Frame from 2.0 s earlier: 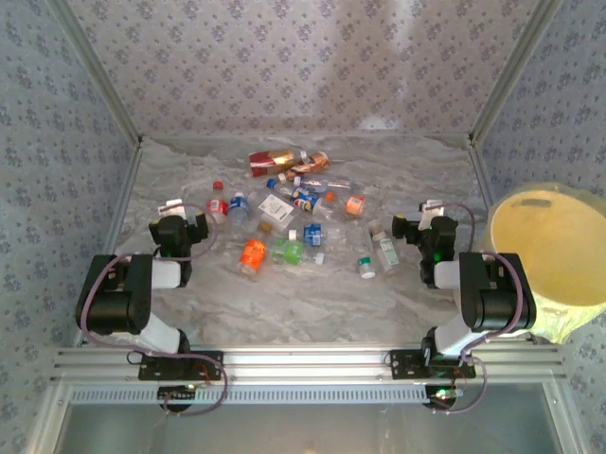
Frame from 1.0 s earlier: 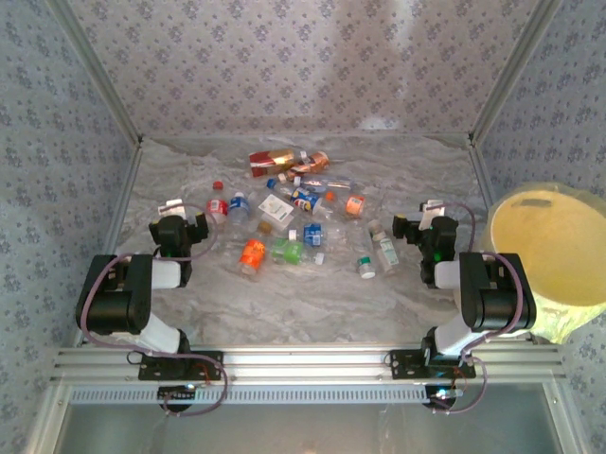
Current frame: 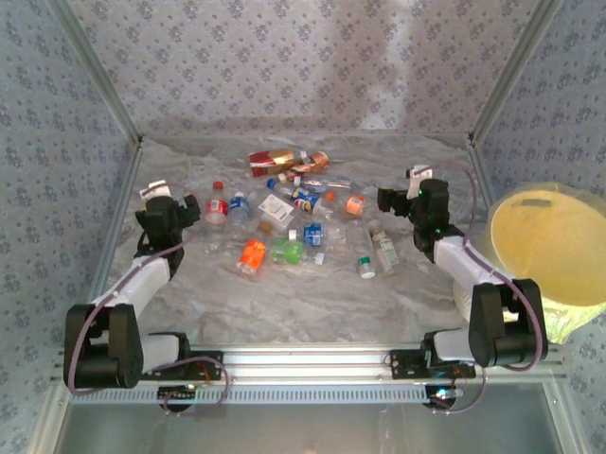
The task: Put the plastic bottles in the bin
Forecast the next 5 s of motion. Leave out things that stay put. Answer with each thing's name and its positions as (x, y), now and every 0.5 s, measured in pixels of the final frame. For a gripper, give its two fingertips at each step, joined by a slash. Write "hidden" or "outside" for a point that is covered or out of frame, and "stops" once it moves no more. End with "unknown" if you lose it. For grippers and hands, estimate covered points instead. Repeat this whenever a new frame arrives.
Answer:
clear bottle with white label: (384, 248) (386, 248) (388, 248) (394, 244) (431, 176) hidden hidden hidden hidden hidden hidden
white bin with yellow liner: (538, 260) (538, 260) (538, 260) (538, 260) (538, 260) (536, 260) (533, 259) (526, 247) (519, 233) (516, 228) (516, 228)
robot's left gripper: (152, 208)/(185, 197) (161, 220)/(190, 203) (165, 221)/(193, 204) (166, 222)/(195, 205) (172, 218)/(199, 201) (180, 210)/(207, 193) (186, 208)/(211, 191) (183, 209)/(209, 192) (181, 225)/(207, 206) (218, 233)/(251, 231) (232, 252)/(262, 257)
robot's right gripper: (385, 189)/(418, 188) (376, 235)/(408, 239) (380, 250)/(408, 253) (388, 246)/(407, 249) (410, 194)/(431, 197) (517, 177)/(546, 186) (506, 228)/(528, 240) (483, 198)/(504, 209) (484, 198)/(515, 216) (455, 176)/(496, 191) (385, 174)/(420, 171)

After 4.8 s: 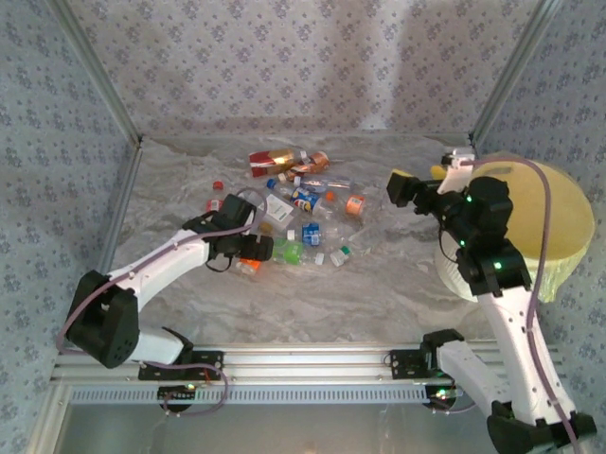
bottle with bright orange label: (255, 250) (256, 248) (256, 241) (279, 205) (305, 186) (324, 182) (340, 183) (386, 166) (487, 177) (510, 208) (508, 213)
robot's left gripper: (234, 244)/(265, 248) (238, 258)/(262, 263) (239, 255)/(257, 258) (259, 223)/(275, 226) (304, 197)/(314, 202) (323, 200)/(331, 207) (320, 196)/(334, 207) (289, 183)/(313, 195) (240, 191)/(275, 192) (214, 197)/(249, 189) (191, 211)/(224, 198)
robot's right gripper: (395, 171)/(432, 170) (383, 171)/(420, 168) (382, 172)/(419, 169) (363, 172)/(394, 171) (322, 174)/(343, 172) (312, 170)/(324, 169) (316, 173)/(328, 172) (375, 147)/(394, 147) (490, 144)/(519, 151) (519, 193)/(546, 204) (497, 217)/(524, 228)

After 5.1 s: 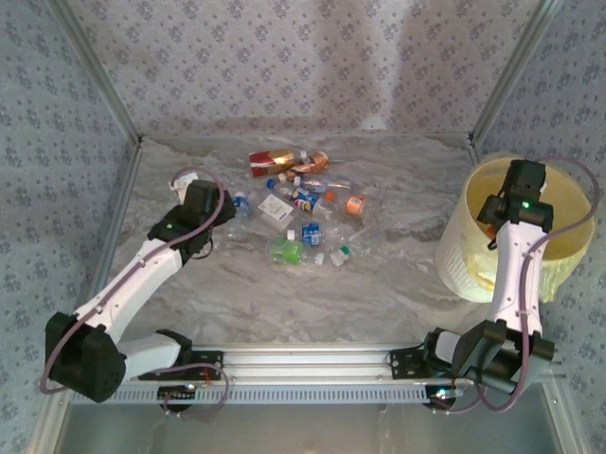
clear bottle with green neck band: (357, 244) (357, 244) (357, 244) (357, 244) (357, 244) (358, 245) (359, 245) (369, 243) (375, 219) (402, 188) (505, 154)
robot's left gripper: (187, 213)/(221, 199) (170, 228)/(201, 210) (178, 234)/(207, 217) (189, 239)/(219, 223) (192, 240)/(220, 223) (197, 240)/(225, 224) (197, 241)/(225, 224) (196, 241)/(224, 225) (198, 238)/(226, 221) (203, 235)/(231, 219) (207, 224)/(236, 208)
robot's right gripper: (496, 216)/(526, 228) (493, 205)/(534, 224) (469, 174)/(513, 189) (401, 162)/(443, 160) (364, 201)/(399, 205) (361, 221)/(390, 239) (357, 231)/(381, 250) (365, 236)/(380, 248) (362, 210)/(380, 216) (389, 170)/(412, 171) (497, 138)/(526, 147)

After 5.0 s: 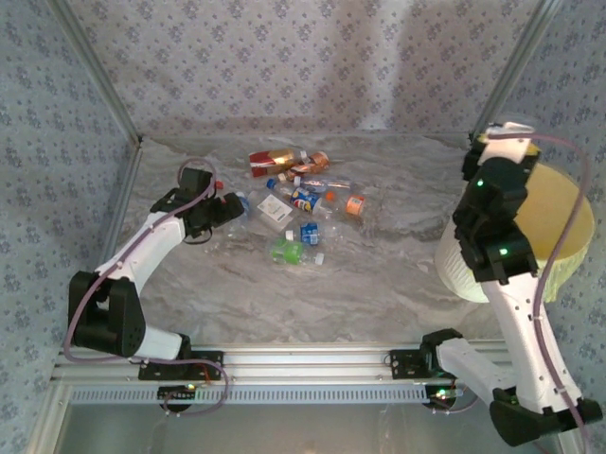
clear bottle with green neck band: (505, 154) hidden hidden hidden hidden hidden (500, 234) stops
robot's left gripper: (207, 224)/(236, 209) (209, 221)/(238, 206) (209, 220)/(238, 205) (208, 222)/(237, 207) (205, 222)/(234, 208) (200, 229)/(229, 214) (194, 233)/(223, 216) (193, 235)/(222, 218) stops
robot's right gripper: (495, 138)/(524, 146) (551, 189)/(578, 200) (540, 218)/(564, 229) (536, 215)/(571, 233) (511, 180)/(554, 200) (429, 162)/(475, 167) (347, 184)/(385, 172) (292, 246)/(318, 228) (272, 266)/(288, 240) (276, 274)/(290, 249) (279, 273)/(289, 256)

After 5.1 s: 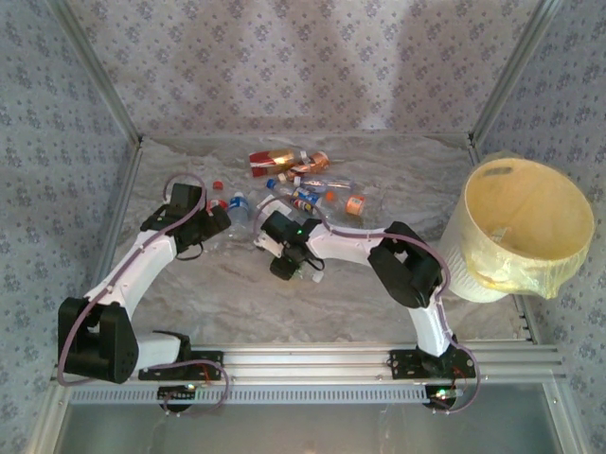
bottle with lime green label: (296, 263) (325, 228) (354, 194) (433, 170) (481, 156) hidden hidden (494, 236) hidden hidden hidden
robot's left gripper: (192, 237)/(220, 220) (193, 237)/(222, 220) (196, 235)/(224, 218) (198, 235)/(225, 218) (198, 235)/(226, 218) (200, 237)/(227, 220) (199, 236)/(227, 219) (191, 227)/(221, 214) (193, 219)/(224, 210) (196, 204)/(226, 197) (203, 204)/(228, 198)
robot's right gripper: (281, 269)/(290, 254) (286, 242)/(298, 228) (338, 186)/(356, 178) (415, 146)/(438, 143) (514, 142)/(541, 150) (544, 175)/(567, 187) (523, 195)/(558, 216) (498, 176)/(540, 199) (429, 157)/(471, 164) (410, 159)/(453, 160) (413, 158)/(458, 159)

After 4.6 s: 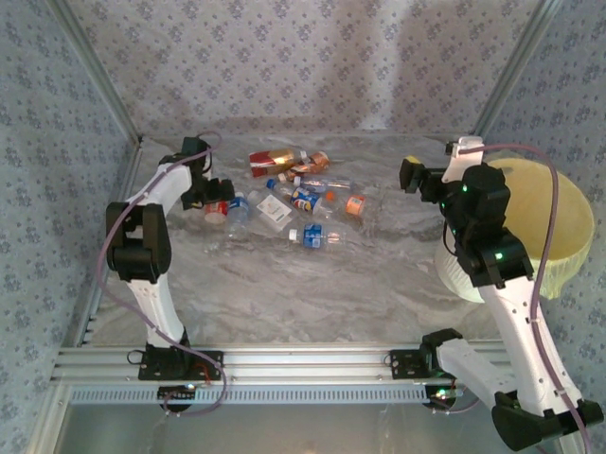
cola bottle with red cap and label: (216, 217) (211, 218) (206, 218) (218, 199) (258, 174) (284, 175) (290, 173) (343, 161) (435, 147) (506, 147) (544, 158)
robot's left gripper: (199, 205)/(228, 198) (202, 205)/(226, 199) (198, 213)/(216, 208) (191, 184)/(208, 177) (262, 153)/(276, 150) (281, 153)/(294, 151) (282, 154)/(300, 151) (252, 149)/(276, 149) (238, 164)/(268, 159) (238, 170)/(268, 164) (232, 174)/(263, 167)
robot's right gripper: (412, 158)/(456, 159) (413, 158)/(458, 159) (407, 164)/(451, 164) (339, 172)/(375, 164) (271, 199)/(297, 187) (266, 186)/(290, 176) (272, 183)/(289, 176) (314, 177)/(333, 172) (421, 152)/(444, 154) (483, 150)/(507, 158) (522, 163)/(547, 175)

